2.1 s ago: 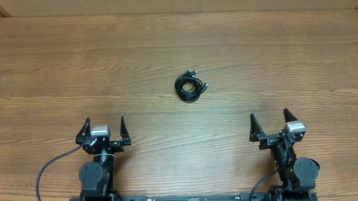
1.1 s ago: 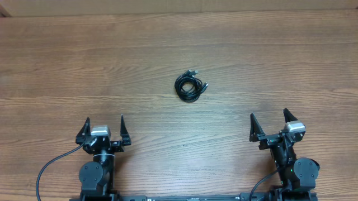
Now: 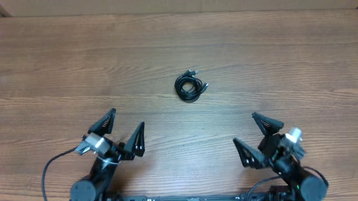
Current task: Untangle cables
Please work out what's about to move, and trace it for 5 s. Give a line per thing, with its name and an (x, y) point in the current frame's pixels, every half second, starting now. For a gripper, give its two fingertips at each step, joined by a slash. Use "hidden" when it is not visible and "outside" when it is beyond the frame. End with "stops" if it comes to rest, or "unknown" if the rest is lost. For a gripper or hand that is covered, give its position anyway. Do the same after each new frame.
short black cable: (190, 87) (190, 87) (190, 87) (190, 87) (189, 90) (188, 94) (183, 93) (176, 96) (177, 91) (188, 92) (186, 86)
long black cable: (189, 87) (189, 87) (189, 87) (189, 87) (188, 91) (188, 94) (183, 95) (177, 100) (177, 102) (179, 109) (181, 105)
black cable with silver USB plug: (190, 86) (190, 86) (190, 86) (190, 86) (188, 89) (187, 93) (183, 95) (177, 100) (176, 103) (173, 111) (173, 107)
robot's left gripper: (115, 109)/(141, 120) (93, 95)/(131, 108) (126, 89)/(152, 84) (129, 89)/(154, 82) (131, 93)/(156, 85) (131, 93)/(156, 85) (143, 97)/(165, 85) (145, 96)/(164, 86) (147, 94)/(156, 90) (148, 97)/(161, 85) (168, 94)/(171, 92)
robot's right gripper: (236, 137)/(253, 114) (255, 134)/(283, 110) (244, 90)/(256, 85) (192, 81)/(213, 88) (186, 84)/(197, 90) (194, 93)/(194, 93) (175, 83)/(175, 83) (165, 83)/(165, 83) (172, 60)/(172, 60) (192, 58)/(192, 58) (183, 55)/(183, 55)

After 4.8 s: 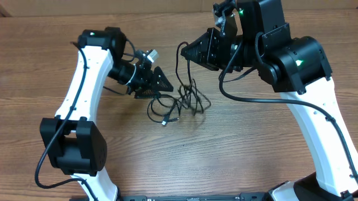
short black cable: (187, 83) (183, 91) (178, 98) (173, 106) (168, 104) (161, 83) (150, 53) (139, 23) (75, 31) (53, 48) (51, 51)
long black cable: (181, 104) (180, 107) (179, 109) (179, 110) (179, 111) (178, 111) (172, 109) (167, 108) stops
black cable with silver USB plug: (173, 107) (173, 108) (172, 109) (172, 110) (173, 110) (171, 109) (166, 107) (161, 104) stops
robot's left gripper: (161, 95)/(172, 89) (161, 99)/(172, 93) (138, 90)/(146, 69) (150, 85)/(153, 66) (152, 74)/(152, 74) (144, 17)/(144, 17) outside outside outside (7, 56)/(15, 34) (38, 69)/(56, 50)
robot's right gripper: (184, 54)/(184, 54) (182, 54)/(182, 54) (180, 66)/(180, 66) (144, 83)/(144, 83) (145, 82)/(145, 82) (193, 64)/(221, 70) (199, 72)/(228, 77) (200, 74)/(229, 79) (203, 77)/(233, 82) (203, 77)/(233, 82) (199, 81)/(229, 85)

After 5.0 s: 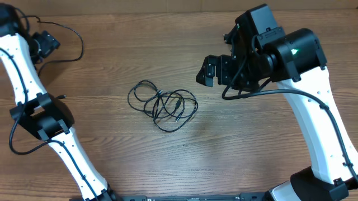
short black cable: (51, 51) (49, 51) (45, 47) (47, 44) (50, 40) stops
long black cable: (166, 107) (166, 107) (166, 107) (166, 107) (166, 107) (166, 107) (166, 107) (166, 107) (174, 96) (186, 73) (172, 66)
black cable with silver USB plug: (161, 104) (161, 104) (161, 104) (161, 104) (161, 104) (161, 104) (161, 104) (161, 104) (162, 101) (166, 102) (166, 116)
robot's left gripper: (38, 69)/(56, 50) (48, 70)/(60, 50) (53, 58)/(53, 58) (45, 24)/(52, 19) (89, 45)/(102, 31) (148, 66)/(166, 61) (155, 68)/(183, 75) (157, 102)/(170, 106) (163, 109)/(163, 109) (181, 47)/(181, 47) (165, 30)/(165, 30)
robot's right gripper: (199, 81)/(229, 85) (196, 83)/(226, 87) (197, 89)/(226, 94) (197, 89)/(227, 94) (197, 88)/(226, 93) (265, 76)/(293, 92) (285, 75)/(312, 94) (286, 68)/(312, 88) stops

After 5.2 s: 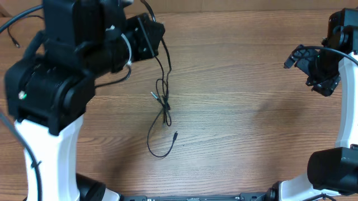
long black cable: (161, 69) (176, 59) (178, 57) (165, 54) (133, 46) (54, 67) (42, 81) (37, 91) (31, 102) (31, 110) (43, 114)
black cable with silver USB plug: (162, 122) (169, 110) (174, 106) (163, 111) (151, 116) stops
robot's left gripper: (162, 28)/(162, 28) (179, 30)/(179, 30) outside outside outside (16, 15)/(17, 15) (20, 25)/(20, 25) (1, 51)/(1, 51) outside (9, 85)/(9, 85) (22, 99)/(22, 99)

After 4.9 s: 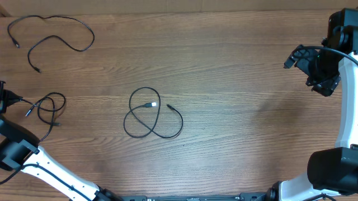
long black cable: (44, 114) (39, 115) (40, 112) (40, 110) (40, 108) (40, 106) stops
robot's left gripper: (22, 98)/(22, 98) (23, 116)/(32, 90) (28, 102)/(28, 102) (39, 92)/(39, 92) (33, 102)/(50, 94) (18, 78)/(37, 56) (21, 75)/(31, 65) (35, 91)/(46, 80) (25, 88)/(36, 78) (28, 91)/(32, 87) (35, 92)/(35, 91)

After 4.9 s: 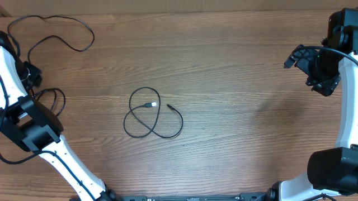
robot's left gripper: (32, 94)/(37, 89) (33, 87)/(34, 87) (44, 90)/(48, 86) (28, 68)/(43, 46) (38, 93)/(48, 82) (46, 88)/(46, 88) (31, 88)/(45, 77) (32, 54)/(44, 30) (106, 66)/(129, 54) (123, 93)/(148, 94) (126, 95)/(144, 98)

